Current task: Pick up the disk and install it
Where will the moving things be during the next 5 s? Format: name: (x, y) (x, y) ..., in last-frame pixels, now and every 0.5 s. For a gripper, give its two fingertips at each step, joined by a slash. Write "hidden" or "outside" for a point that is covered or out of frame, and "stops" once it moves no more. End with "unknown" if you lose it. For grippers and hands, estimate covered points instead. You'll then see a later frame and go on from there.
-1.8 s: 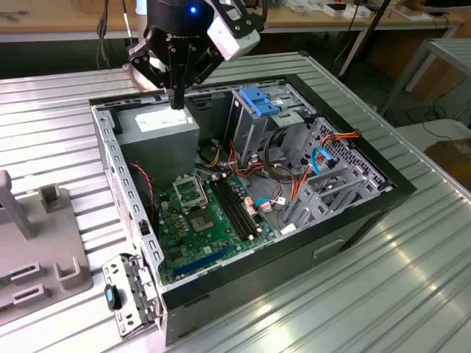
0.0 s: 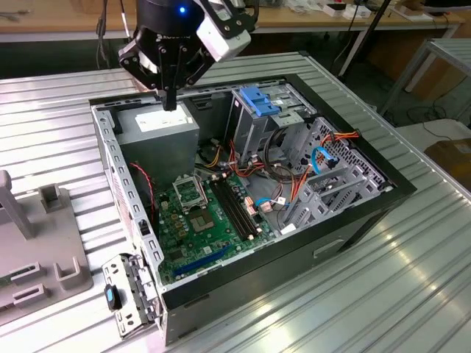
gripper: (173, 107)/(172, 107) (165, 108)/(165, 108) (156, 110)/(156, 110) (148, 111)/(148, 111) (139, 113)/(138, 113) (125, 116)/(124, 116) (112, 118)/(112, 118) (106, 119)/(106, 119) (101, 120)/(100, 120) (94, 121)/(94, 121) (88, 122)/(87, 122)

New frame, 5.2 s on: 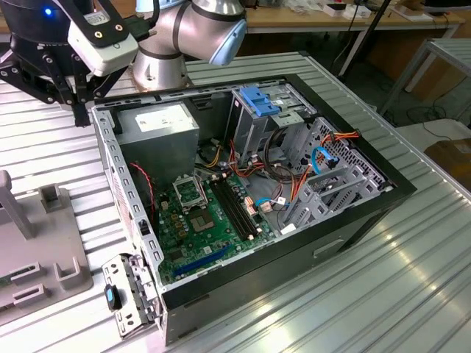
gripper: (88, 122)/(87, 122) (88, 122)/(87, 122) (84, 123)/(84, 123) (75, 125)/(75, 125) (68, 126)/(67, 127) (51, 130)/(50, 130) (42, 132)/(42, 132) (37, 132)/(37, 132) (31, 134)/(30, 134) (26, 135)/(25, 135) (15, 137)/(14, 137)

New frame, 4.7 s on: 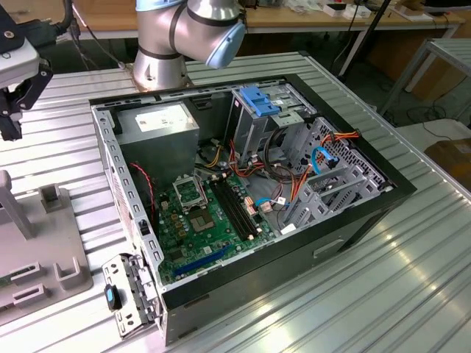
gripper: (22, 136)/(21, 136) (12, 138)/(11, 138) (9, 138)/(8, 138) outside outside outside outside outside outside outside outside

